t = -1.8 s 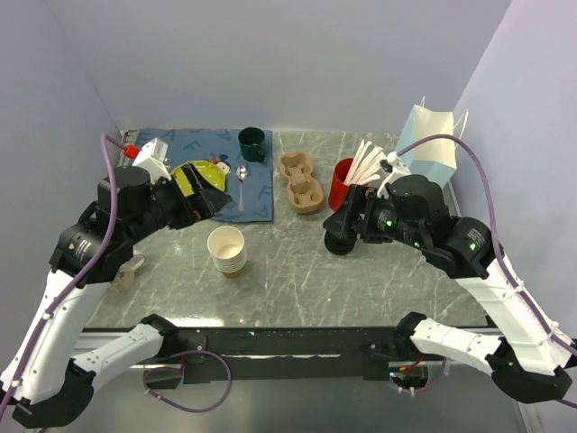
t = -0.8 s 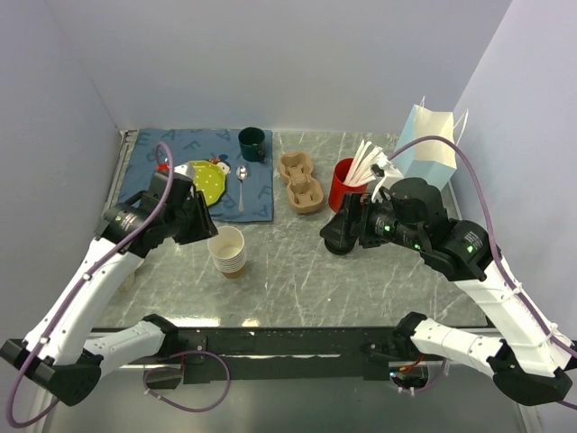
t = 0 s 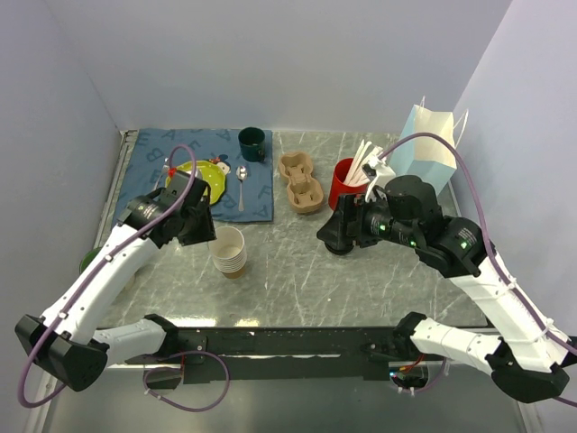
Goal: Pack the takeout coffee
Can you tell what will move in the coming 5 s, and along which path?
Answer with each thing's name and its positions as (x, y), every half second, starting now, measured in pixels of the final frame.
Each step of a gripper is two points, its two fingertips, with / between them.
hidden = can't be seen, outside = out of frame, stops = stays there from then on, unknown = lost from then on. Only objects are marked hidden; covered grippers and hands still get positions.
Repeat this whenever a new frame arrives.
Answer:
brown paper cup: (227, 247) (228, 243) (228, 230) (227, 216) (226, 202) (269, 216) (282, 245) (293, 268) stops
stack of paper cups: (228, 253) (230, 250) (224, 249) (218, 249) (211, 248) stops
robot's left gripper: (202, 240)/(214, 237) (209, 239)/(209, 239) (210, 230)/(210, 230) (207, 226)/(207, 226) (205, 205)/(205, 205) (254, 216)/(254, 216) (278, 251)/(278, 251) (267, 258)/(285, 257) (251, 218)/(281, 217) (222, 227)/(250, 226) (219, 227)/(247, 227)
robot's right gripper: (319, 233)/(345, 228) (317, 232)/(343, 227) (316, 232)/(343, 227) (311, 232)/(336, 228) (310, 231)/(336, 226) (334, 221)/(363, 221) (353, 230)/(383, 232) (349, 233)/(378, 234) (352, 212)/(366, 214) (339, 214)/(349, 215) (336, 220)/(346, 221)

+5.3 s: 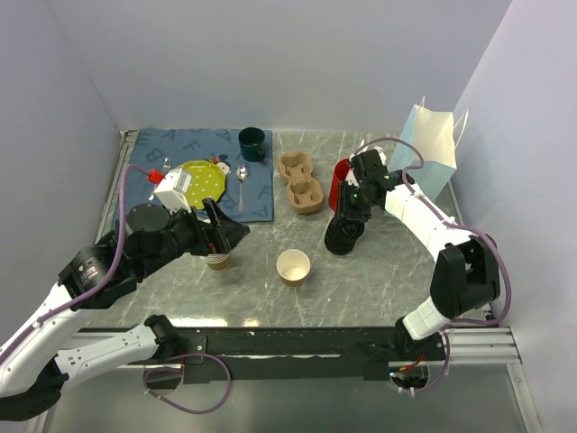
black plastic lid: (348, 225) (351, 226) (351, 226) (351, 226) (351, 226) (351, 225) (350, 222) (353, 222) (350, 214) (344, 214) (315, 249)
robot's left gripper: (220, 228)/(248, 228) (220, 228)/(248, 228) (221, 230)/(249, 230) (221, 230)/(249, 230) (221, 230)/(249, 230) (220, 230)/(249, 231) (220, 230)/(248, 231) (221, 231)/(249, 232) (221, 231)/(249, 233) (226, 232)/(254, 244) (247, 210)/(265, 245)
robot's right gripper: (335, 222)/(344, 223) (337, 222)/(341, 223) (339, 221)/(340, 221) (337, 221)/(345, 221) (334, 215)/(343, 215) (335, 217)/(341, 217) (337, 216)/(339, 216) (340, 221)/(341, 221) (337, 213)/(338, 213) (333, 204)/(334, 204) (310, 259)/(310, 258)

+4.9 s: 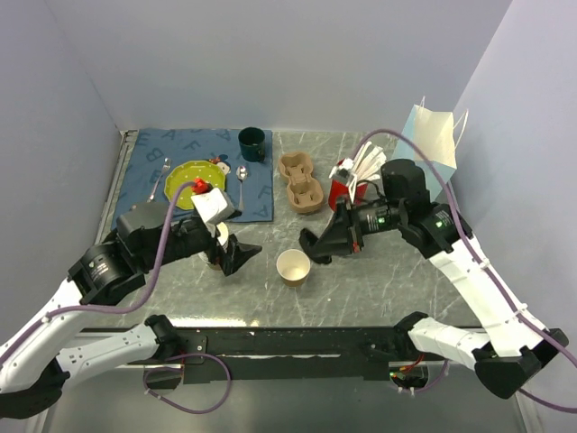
black plastic lid: (315, 246) (314, 269) (308, 272) (305, 274) (305, 272) (305, 252) (289, 197) (276, 186) (272, 184) stops
robot's left gripper: (242, 213)/(262, 246) (272, 209)/(280, 251) (292, 232)/(287, 272) (297, 242)/(289, 277) (296, 256)/(293, 271) (293, 247)/(294, 257) (278, 201)/(283, 202) (266, 191)/(271, 191) stops
robot's right gripper: (311, 251)/(311, 251) (314, 271)/(314, 271) (307, 274)/(307, 274) (304, 274)/(304, 274) (303, 271)/(302, 271) (303, 232)/(303, 232) (329, 210)/(337, 215) (302, 196)/(311, 201) (293, 189)/(302, 194) (290, 191)/(297, 194) (287, 191)/(287, 191)

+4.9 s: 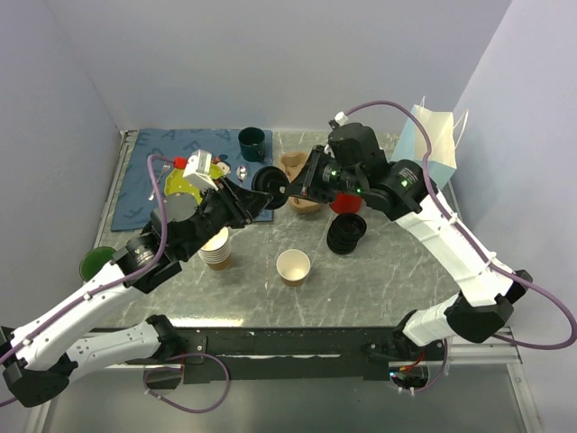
black plastic lid: (270, 188) (275, 190) (289, 230) (295, 257) (294, 259) (293, 262) stops
robot's left gripper: (265, 196)/(270, 195) (256, 200)/(276, 196) (236, 220)/(265, 218) (216, 227)/(244, 223) (203, 230)/(230, 226) (201, 228)/(228, 225) (200, 227)/(228, 224) (199, 226)/(228, 225) (201, 226)/(230, 225) (200, 226)/(230, 225) (211, 227)/(240, 230)
robot's right gripper: (287, 191)/(288, 191) (293, 194)/(293, 194) (319, 245)/(319, 245) (308, 252)/(308, 252) (307, 253)/(307, 253) (306, 256)/(306, 256) (306, 257)/(306, 257) (310, 260)/(310, 260) (307, 256)/(307, 256) (306, 258)/(307, 258) (294, 256)/(316, 252)

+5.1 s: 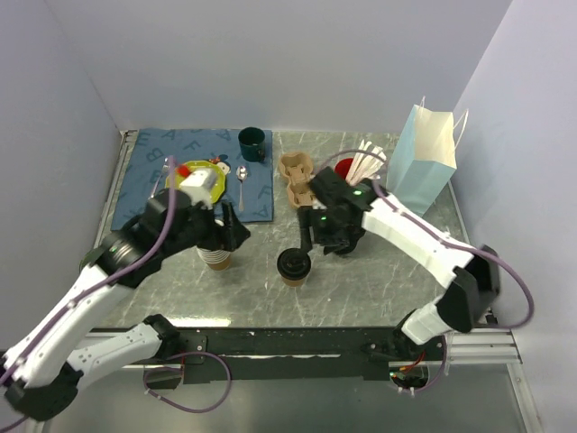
robot's left gripper: (223, 229)/(249, 233) (262, 234)/(279, 236) (270, 253)/(284, 254) (276, 260)/(288, 260) (276, 260)/(287, 261) (274, 263)/(291, 264) (279, 263)/(291, 264) (280, 263)/(292, 263) (282, 263)/(293, 263) (283, 263)/(294, 263) (288, 260)/(298, 263)
robot's right gripper: (303, 254)/(324, 253) (301, 258)/(317, 260) (297, 258)/(313, 260) (298, 261)/(310, 263) (299, 262)/(308, 263) (298, 262)/(306, 263) (303, 259)/(314, 261) (311, 259)/(317, 260) (313, 260)/(315, 260) (314, 261)/(316, 261) (326, 246)/(329, 247)

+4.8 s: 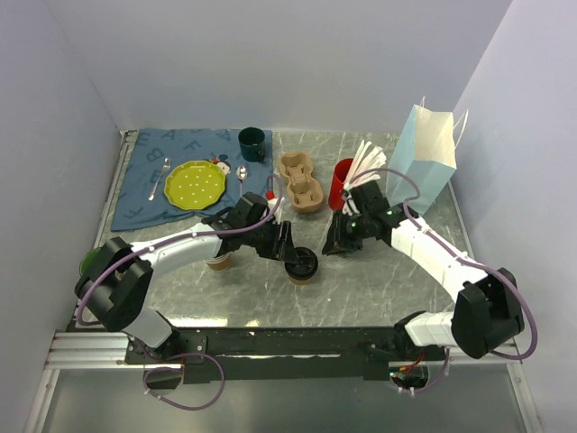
robot's right gripper: (324, 252)/(327, 252) (322, 250)/(324, 251) (318, 252)/(321, 253) (319, 256)/(320, 256) (322, 250)/(325, 250) (327, 262)/(330, 263) (321, 264)/(324, 266) (321, 268)/(323, 268) (318, 251)/(328, 254) (311, 255)/(324, 258) (306, 256)/(321, 258)

